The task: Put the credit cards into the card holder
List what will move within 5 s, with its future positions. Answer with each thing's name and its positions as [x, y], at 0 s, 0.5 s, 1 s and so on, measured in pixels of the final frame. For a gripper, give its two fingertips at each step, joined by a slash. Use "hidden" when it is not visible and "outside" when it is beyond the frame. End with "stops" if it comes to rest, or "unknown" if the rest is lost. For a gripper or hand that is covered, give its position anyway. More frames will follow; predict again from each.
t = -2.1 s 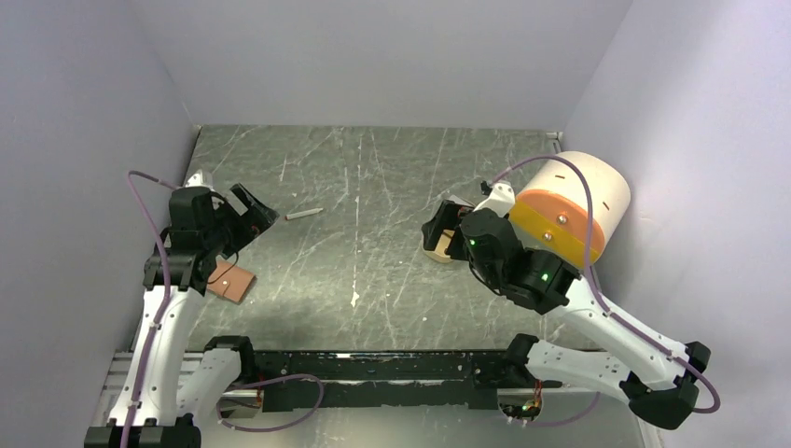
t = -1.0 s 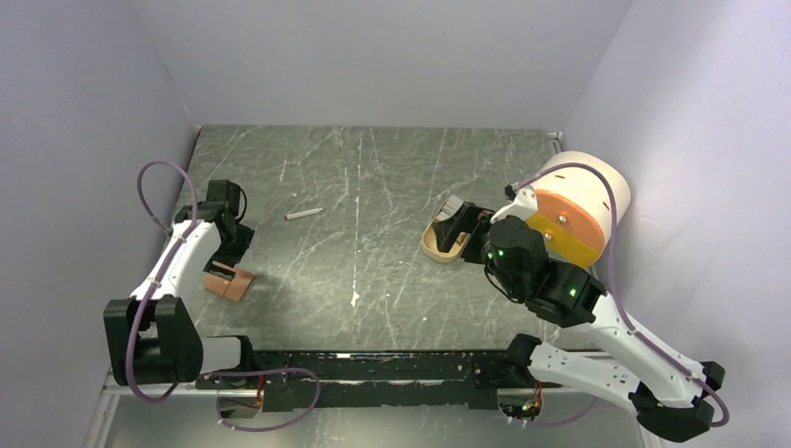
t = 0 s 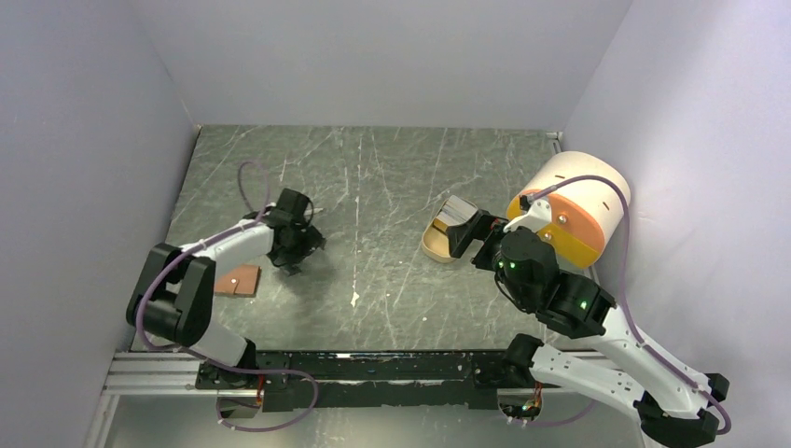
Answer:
brown leather card holder: [237, 280] [237, 280] [252, 279] [296, 277] [337, 275] [347, 274] [357, 274] [374, 274] stops
robot's left gripper: [301, 269]/[322, 249] [260, 259]/[274, 232] [225, 290]/[234, 264] [245, 281]/[254, 265] [331, 271]/[350, 256] [322, 249]/[338, 241] [326, 260]/[340, 254] [366, 301]/[378, 297] [366, 269]/[379, 266] [342, 269]/[356, 266] [378, 301]/[385, 299]
robot's right gripper: [450, 227]/[485, 236] [452, 227]/[488, 236] [455, 227]/[491, 235] [453, 226]/[489, 233] [448, 227]/[484, 234] [430, 237]/[465, 241] [413, 248]/[446, 251] [406, 256]/[437, 261] [408, 259]/[437, 272] [400, 264]/[430, 276] [397, 272]/[422, 278]

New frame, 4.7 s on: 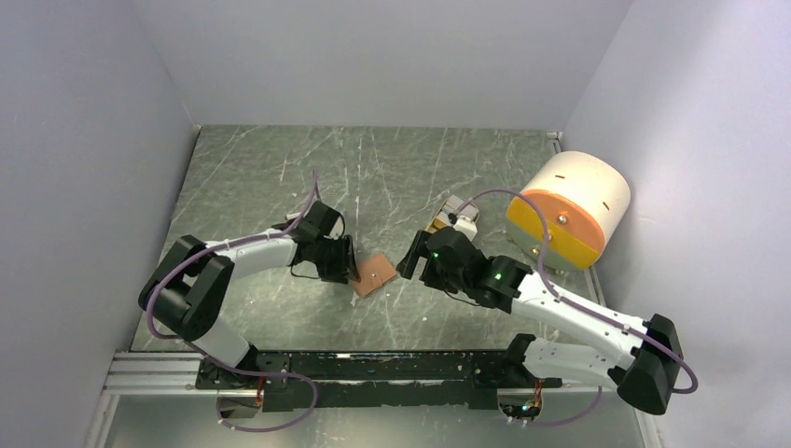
brown leather card holder: [373, 275] [378, 274] [376, 276] [374, 277] [374, 277] [379, 276] [380, 270] [375, 263] [367, 259] [360, 259] [360, 258]
robot's left gripper: [349, 282]/[360, 280] [374, 291]/[382, 289] [313, 253]/[333, 245] [271, 254]/[302, 241] [265, 255]/[296, 242] [277, 261]/[306, 249] [327, 282]/[352, 273] [352, 265]/[369, 258] [365, 261]/[366, 261] stops
robot's right gripper: [399, 266]/[429, 276] [396, 272]/[417, 277] [388, 265]/[402, 270] [377, 264]/[389, 270] [380, 273]/[391, 278] [389, 273]/[390, 273] [387, 267]/[388, 267] [386, 260]/[386, 260] [380, 254]/[389, 252] [371, 252]/[379, 253] [363, 262]/[374, 263]

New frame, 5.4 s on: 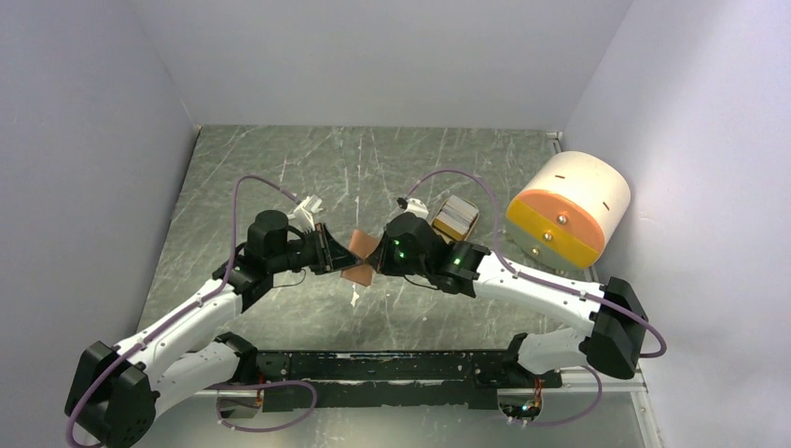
brown leather card holder: [361, 257] [366, 269] [371, 281] [374, 291] [364, 291] [359, 294] [370, 294] stops
robot's left gripper: [361, 261]/[361, 261] [360, 259]/[360, 259] [356, 279]/[367, 273] [344, 283]/[361, 274] [342, 292]/[358, 282] [340, 293]/[355, 284] [346, 294]/[356, 288] [349, 291]/[356, 288] stops
robot's right gripper: [370, 259]/[371, 259] [394, 259]/[394, 259] [393, 267]/[394, 267] [381, 276]/[382, 276] [370, 271]/[370, 271] [370, 268]/[370, 268] [394, 277]/[394, 277] [400, 279]/[401, 279] stops

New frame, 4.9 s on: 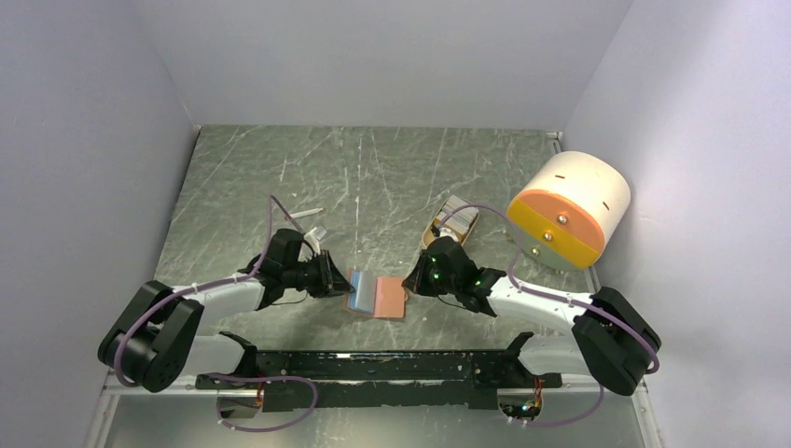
brown leather card holder: [376, 295] [376, 286] [374, 281] [365, 284] [364, 286] [363, 291] [363, 295] [363, 290] [362, 280] [360, 281] [360, 287]
robot's left gripper: [351, 290]/[353, 289] [356, 291]/[357, 291] [351, 269]/[352, 269] [344, 279]/[345, 279] [344, 279]/[345, 279] [344, 280]/[344, 280] [342, 277]/[343, 277] [343, 280]/[343, 280] [341, 267]/[341, 267] [342, 274]/[342, 274] [340, 287]/[345, 284]
robot's right gripper: [404, 283]/[405, 283] [404, 284]/[405, 284] [389, 262]/[404, 266] [370, 266]/[390, 272] [347, 260]/[368, 266] [352, 270]/[372, 275] [386, 288]/[405, 290] [381, 273]/[393, 274] [343, 258]/[346, 259] [374, 285]/[376, 286] [379, 286]/[381, 286]

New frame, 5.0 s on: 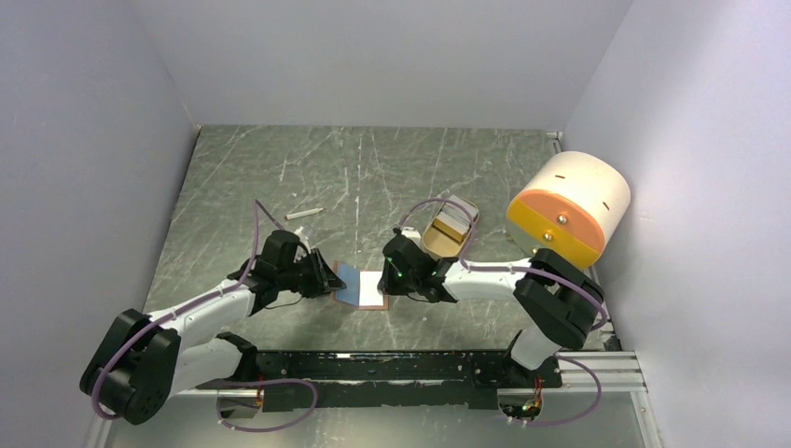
brown leather card holder: [360, 287] [361, 284] [361, 282] [361, 282] [361, 282] [361, 282] [361, 282] [361, 282] [366, 282] [376, 283] [380, 284]
orange credit card with black stripe: [447, 229] [447, 229] hidden hidden hidden hidden hidden hidden hidden [408, 236] [395, 254]
robot's left gripper: [341, 287]/[344, 285] [343, 284]/[344, 283] [342, 280]/[342, 280] [341, 282]/[341, 281] [341, 280]/[341, 280] [341, 280]/[341, 280] [341, 280]/[342, 280] [341, 281]/[342, 281] [343, 282]/[344, 281] [358, 280]/[359, 279] [362, 286]/[366, 284]
robot's right gripper: [379, 286]/[382, 286] [371, 269]/[387, 266] [412, 222]/[432, 214] [441, 225]/[460, 212] [447, 229]/[462, 215] [450, 226]/[461, 215] [451, 222]/[457, 216] [443, 229]/[443, 229] [438, 237]/[438, 237] [423, 228]/[423, 228] [392, 258]/[393, 258]

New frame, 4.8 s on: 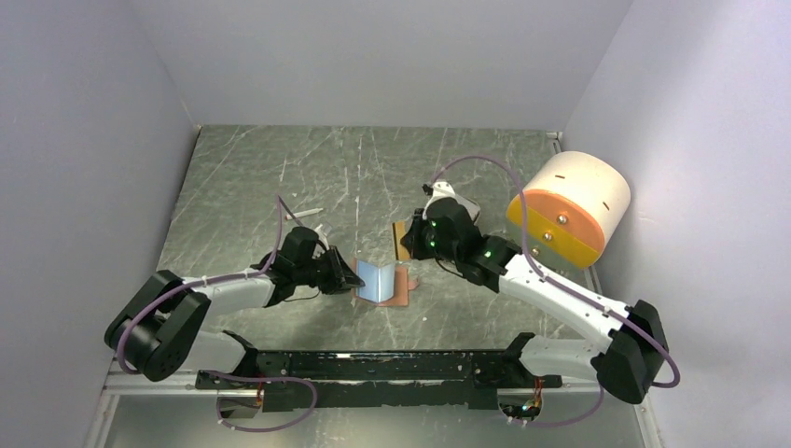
orange credit card with black stripe: [403, 240] [387, 269] [390, 278] [393, 280] [392, 279] [392, 280] [391, 283] [389, 286] stops
robot's left gripper: [362, 285]/[364, 283] [360, 288]/[365, 285] [355, 293]/[361, 289] [352, 294]/[353, 294] [356, 299]/[356, 299] stops
robot's right gripper: [403, 240]/[403, 240] [389, 267]/[389, 268] [394, 281]/[394, 281] [396, 278]/[396, 278] [397, 279]/[397, 279] [395, 279]/[396, 279] [396, 282]/[396, 282] [393, 284]/[393, 284] stops

